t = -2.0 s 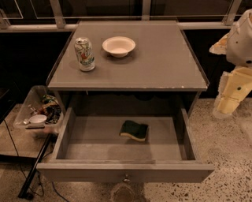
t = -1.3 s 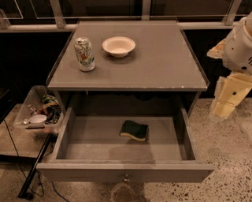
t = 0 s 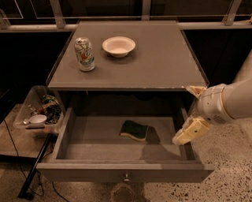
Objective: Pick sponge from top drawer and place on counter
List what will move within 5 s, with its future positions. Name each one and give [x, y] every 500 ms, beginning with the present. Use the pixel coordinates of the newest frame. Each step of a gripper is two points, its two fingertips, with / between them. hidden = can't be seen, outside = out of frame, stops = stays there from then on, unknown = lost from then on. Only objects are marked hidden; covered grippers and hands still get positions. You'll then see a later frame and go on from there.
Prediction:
robot gripper: [186, 88]/[174, 142] [182, 90]/[169, 143] [173, 95]/[160, 145] [163, 102]/[150, 148] [156, 107]/[142, 152] [151, 108]/[137, 150] [147, 108]/[132, 148] [146, 110]/[131, 149] [145, 113]/[131, 146] [143, 115]/[131, 143] [142, 117]/[132, 139]

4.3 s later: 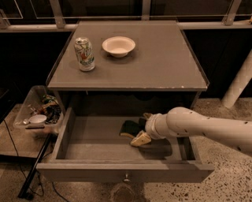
green and yellow sponge: [134, 131] [134, 129] [135, 127] [136, 127] [142, 127] [147, 121] [149, 104] [150, 87] [150, 80] [141, 66] [134, 55]
robot gripper: [143, 115]/[131, 144] [142, 116]/[132, 140] [141, 118]/[133, 136] [142, 119]/[135, 135] [147, 119]/[141, 136] [152, 112]/[145, 131] [154, 95]/[147, 115] [155, 77]/[149, 99] [154, 70]/[148, 93] [144, 55]/[140, 78] [138, 45]/[134, 66]

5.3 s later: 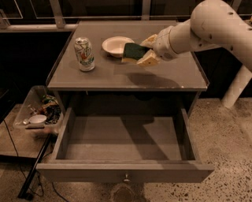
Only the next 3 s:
green and yellow sponge: [136, 54] [146, 55] [150, 58] [151, 60] [151, 62] [151, 65] [150, 68]
robot gripper: [140, 44]/[137, 63] [150, 46]/[146, 65] [155, 49]/[151, 66] [155, 51]/[151, 68] [155, 53]/[152, 70] [157, 51]/[152, 74] [162, 40]/[153, 82]

